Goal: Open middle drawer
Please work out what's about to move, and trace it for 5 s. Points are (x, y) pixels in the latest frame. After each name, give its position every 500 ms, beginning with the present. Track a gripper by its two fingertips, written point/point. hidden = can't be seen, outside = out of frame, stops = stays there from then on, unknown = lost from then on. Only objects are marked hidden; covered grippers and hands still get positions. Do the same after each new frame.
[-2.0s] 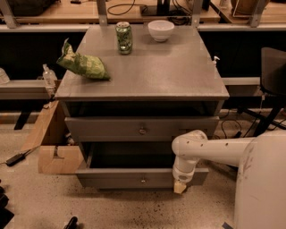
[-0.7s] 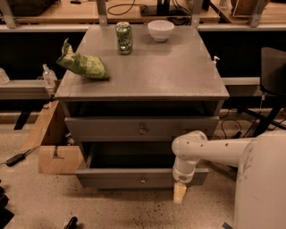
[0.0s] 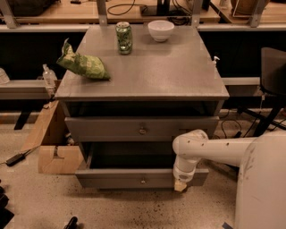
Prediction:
robot gripper: (178, 191)/(177, 177) (179, 188)/(178, 179) (179, 187)/(178, 180) (179, 187)/(178, 180) (179, 187)/(178, 180) (179, 189)/(178, 179) (178, 190)/(178, 178) (178, 200)/(178, 167) (178, 206)/(179, 161) (179, 199)/(179, 154) (177, 199)/(177, 153)

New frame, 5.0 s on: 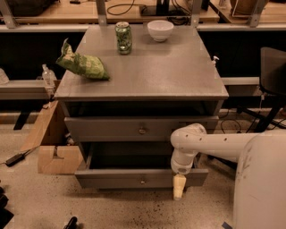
gray drawer with round knob: (142, 163) (142, 163) (142, 164) (142, 168) (142, 173) (142, 173) (142, 174) (142, 176) stops
robot gripper: (177, 199)/(177, 153) (177, 198)/(177, 157) (177, 197)/(178, 170) (179, 193)/(178, 177) (181, 196)/(180, 178) (179, 195)/(178, 179) (178, 197)/(178, 182) (178, 199)/(178, 184) (178, 200)/(178, 184) stops

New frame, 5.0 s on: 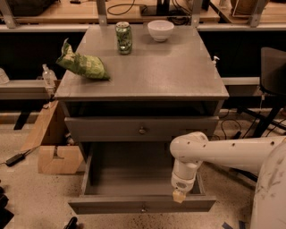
robot gripper: (178, 202)/(177, 184) (176, 207)/(178, 179) (175, 218)/(178, 167) (179, 203)/(181, 169) (183, 188)/(183, 170) (185, 182)/(184, 173) (183, 182)/(183, 174) (179, 186)/(179, 178) (177, 190)/(177, 182) (179, 193)/(179, 185) (178, 194)/(179, 187)

